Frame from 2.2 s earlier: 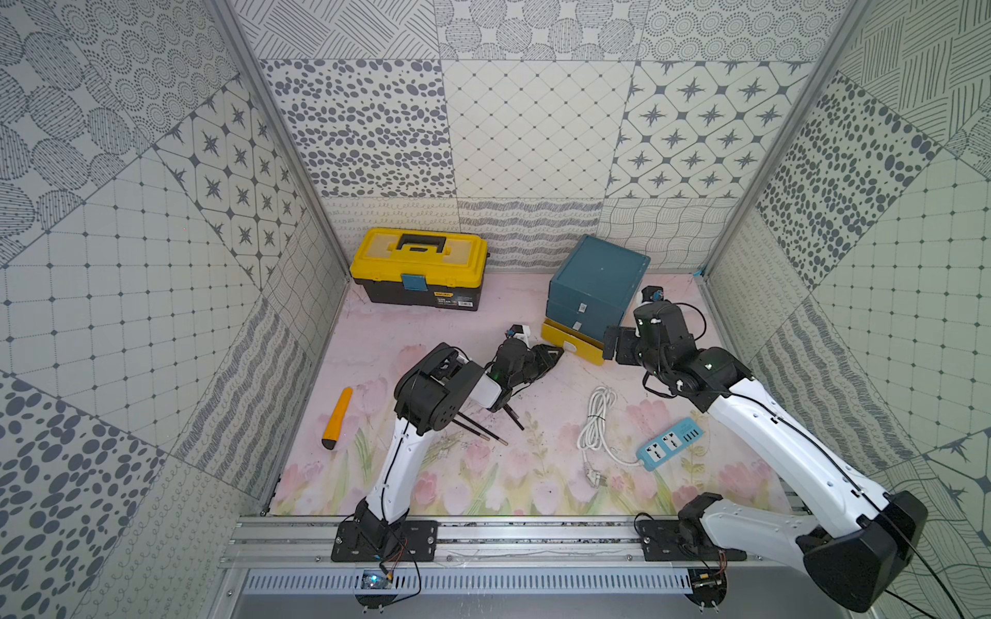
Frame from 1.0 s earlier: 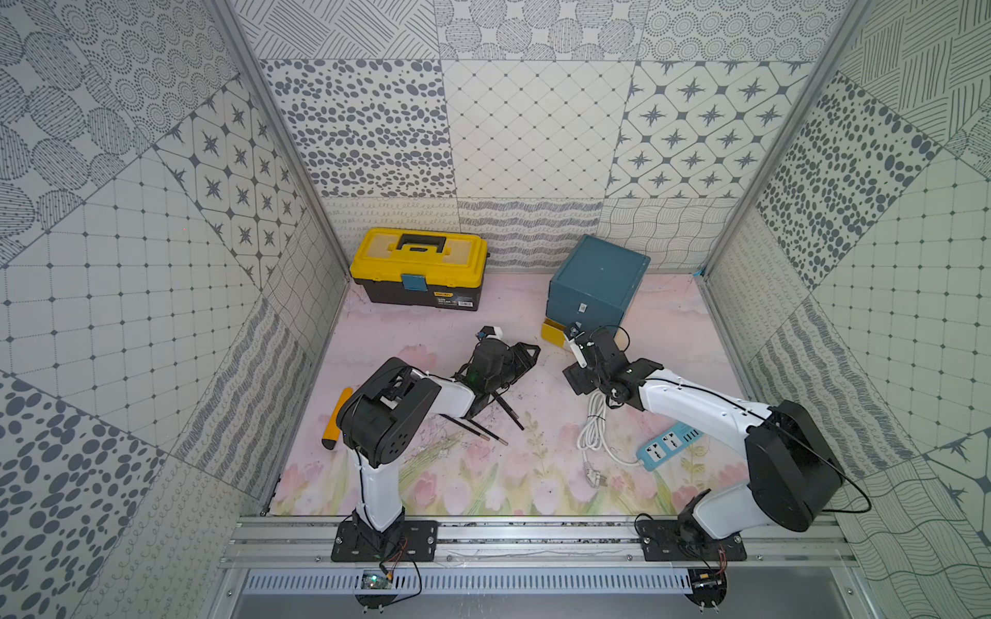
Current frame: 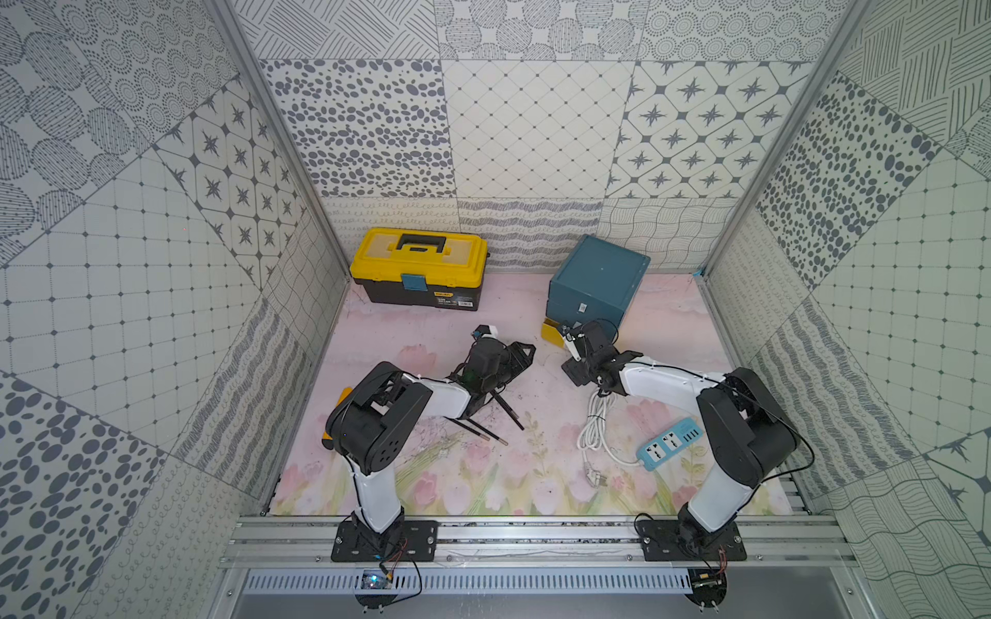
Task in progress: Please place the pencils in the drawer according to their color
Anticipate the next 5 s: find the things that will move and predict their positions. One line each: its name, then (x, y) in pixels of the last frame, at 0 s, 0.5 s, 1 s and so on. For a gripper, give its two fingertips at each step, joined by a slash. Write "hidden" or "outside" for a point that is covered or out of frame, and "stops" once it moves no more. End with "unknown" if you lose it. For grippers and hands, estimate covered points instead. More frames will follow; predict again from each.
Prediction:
yellow drawer: (585, 328) (585, 328) (584, 328) (581, 331) (578, 334) (567, 345) (558, 355) stops
left gripper: (533, 347)/(536, 353) (531, 347)/(534, 353) (531, 347)/(534, 353) (541, 330)/(544, 336) (554, 308)/(557, 314) (552, 311)/(555, 317) (545, 314)/(548, 321) (534, 316)/(537, 322) (480, 323)/(485, 331) (438, 351)/(444, 359) (433, 364)/(438, 372)
right gripper: (570, 370)/(567, 364) (570, 367)/(567, 362) (569, 367)/(565, 362) (565, 370)/(562, 366) (562, 376)/(559, 372) (552, 390)/(549, 386) (543, 398)/(540, 393) (540, 398)/(536, 390) (530, 387)/(522, 376) (497, 401)/(508, 393) (494, 401)/(505, 393)

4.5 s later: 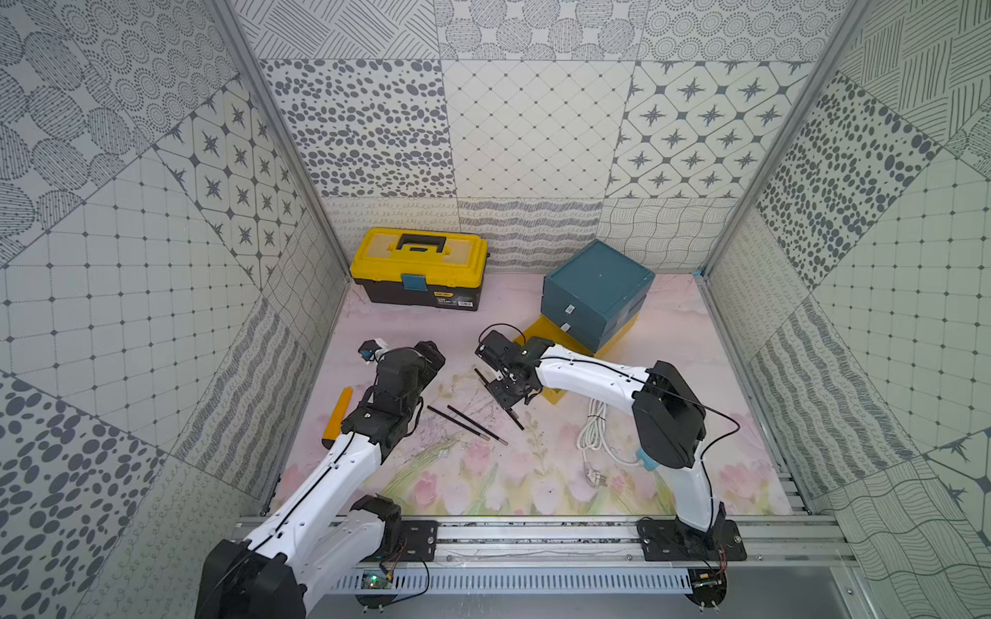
black pencil: (494, 392) (494, 392) (494, 392) (497, 390) (504, 382) (511, 359) (539, 352) (548, 353) (546, 357) (542, 360) (538, 360)
right gripper: (497, 401)/(508, 393) (494, 401)/(505, 393) (495, 400)/(504, 393) (500, 396)/(504, 393) (505, 390)/(508, 387) (511, 366)/(514, 363) (540, 361)/(543, 358) (549, 362)/(554, 358) (546, 366)/(554, 362) (535, 372)/(545, 367) (518, 378)/(528, 372)

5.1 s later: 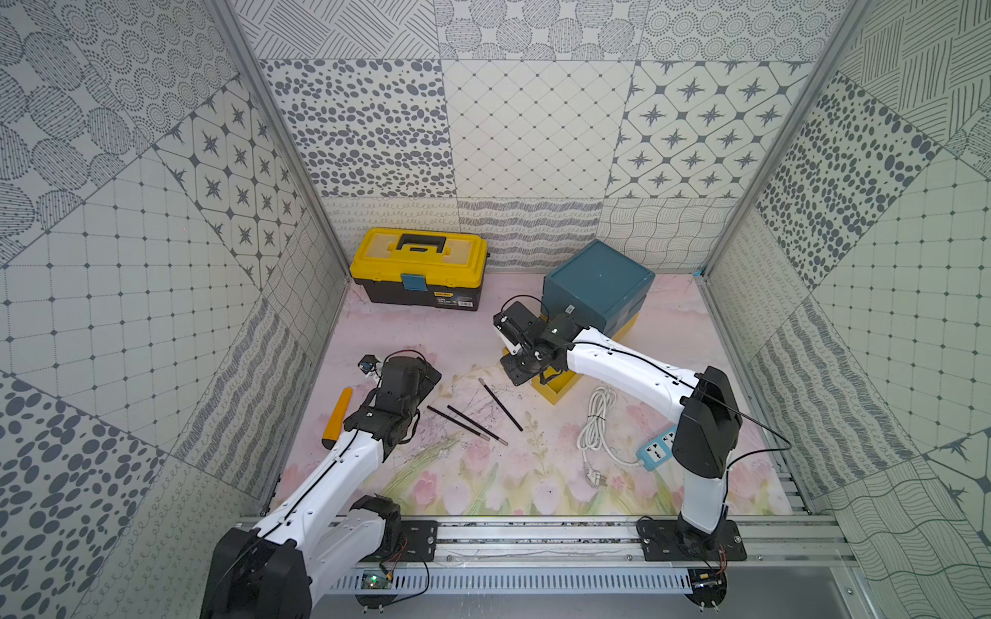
black pencil: (502, 405) (502, 405) (502, 405) (502, 405) (505, 397) (518, 366) (547, 341) (555, 347) (551, 355) (547, 361) (543, 363)
right gripper: (514, 379)/(525, 373) (496, 408)/(507, 400) (499, 413)/(509, 406) (502, 410)/(506, 407) (505, 402)/(510, 399) (519, 374)/(523, 371) (548, 350)/(553, 347) (557, 355)/(561, 352) (552, 362)/(557, 358) (547, 365)/(554, 361) (543, 368)/(554, 362)

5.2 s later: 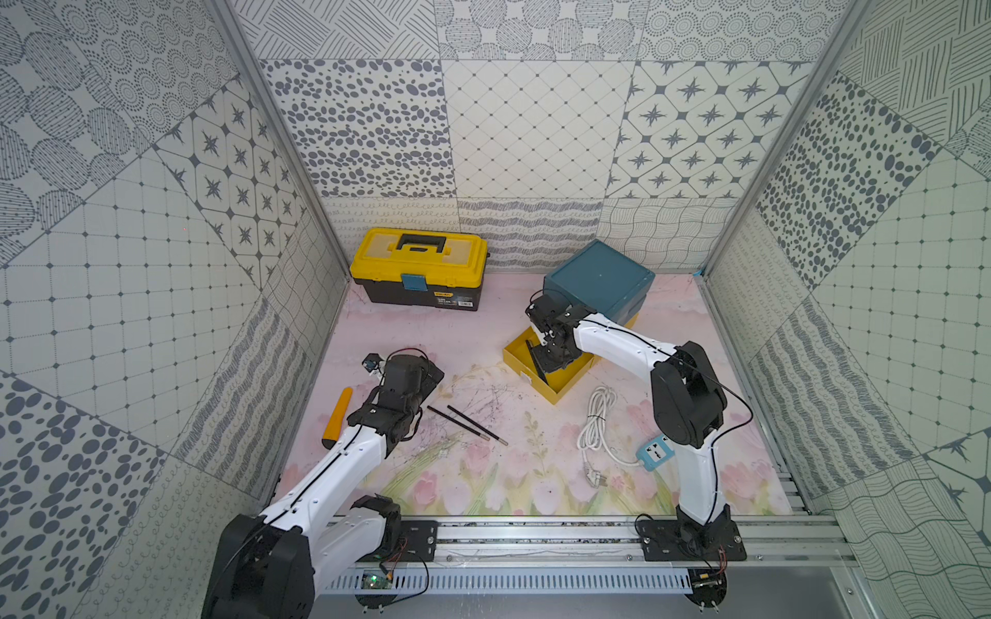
left gripper: (438, 368)/(443, 376) (438, 368)/(443, 376) (438, 368)/(443, 376) (437, 370)/(442, 378) (431, 376)/(436, 383) (423, 382)/(430, 387) stops
right gripper: (543, 368)/(554, 362) (536, 364)/(547, 358) (515, 371)/(526, 364) (492, 396)/(503, 388) (479, 419)/(489, 411) (474, 429)/(483, 422) stops

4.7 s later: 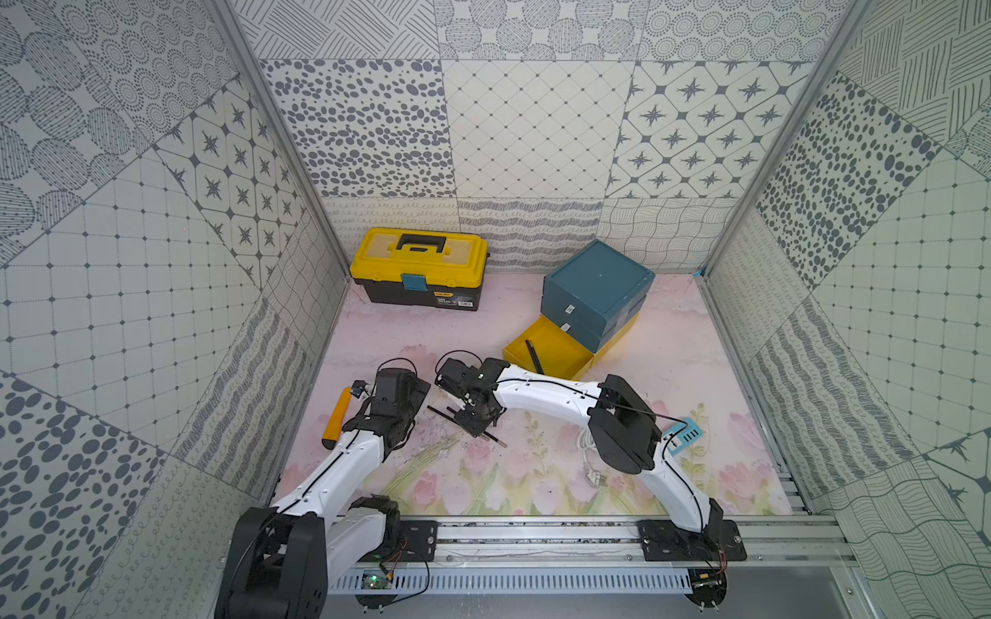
black pencil: (477, 426) (477, 426) (486, 418) (495, 411) (502, 393) (521, 360) (537, 345) (542, 348) (543, 353) (543, 359) (540, 361)
right gripper: (475, 427)/(478, 424) (475, 427)/(478, 424) (484, 419)/(487, 416) (493, 413)/(496, 410) (500, 396)/(503, 393) (520, 365)/(523, 362) (537, 351)/(540, 348) (542, 353)/(546, 350) (543, 357)/(547, 354) (540, 359)/(550, 355) (535, 357)/(546, 352)

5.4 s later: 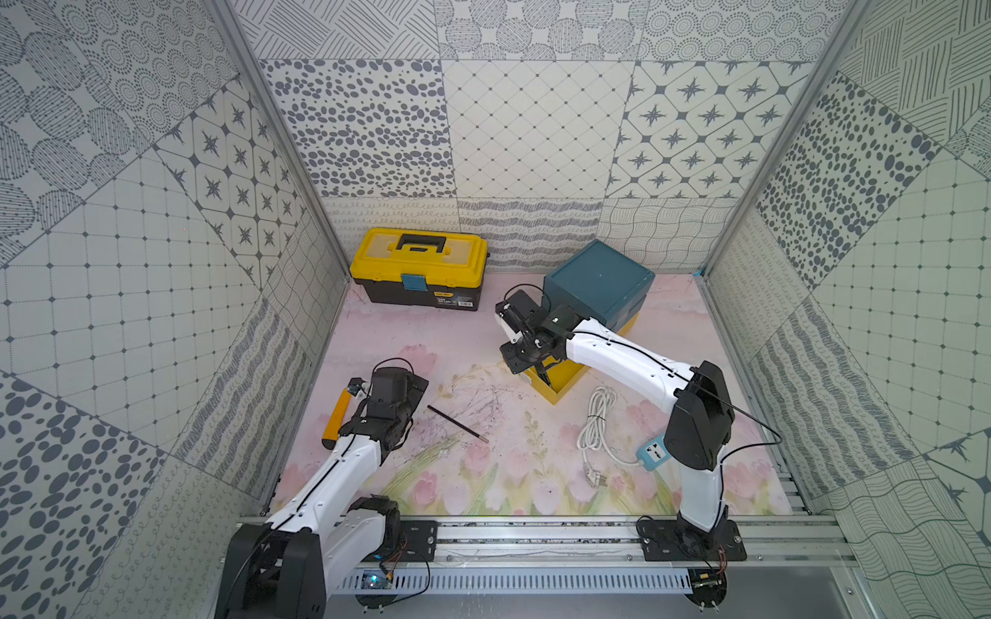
black pencil: (457, 424) (457, 424) (457, 424) (457, 424) (457, 424) (459, 423) (465, 419) (483, 390) (508, 354) (535, 341) (543, 343)
left gripper: (421, 379)/(427, 385) (403, 382)/(409, 387) (393, 392)/(399, 397) (387, 398)/(393, 402) (387, 398)/(393, 402) (388, 398)/(395, 402) (393, 396)/(399, 402) (401, 390)/(407, 396) (412, 379)/(417, 387) (427, 365)/(432, 374) (448, 362)/(452, 371)
right gripper: (513, 368)/(523, 361) (466, 404)/(477, 396) (457, 419)/(467, 411) (453, 428)/(461, 420) (455, 427)/(460, 422) (458, 425)/(461, 421) (463, 421)/(466, 418) (482, 392)/(485, 388) (506, 357)/(509, 354) (535, 346)/(538, 343) (543, 348)/(546, 345)

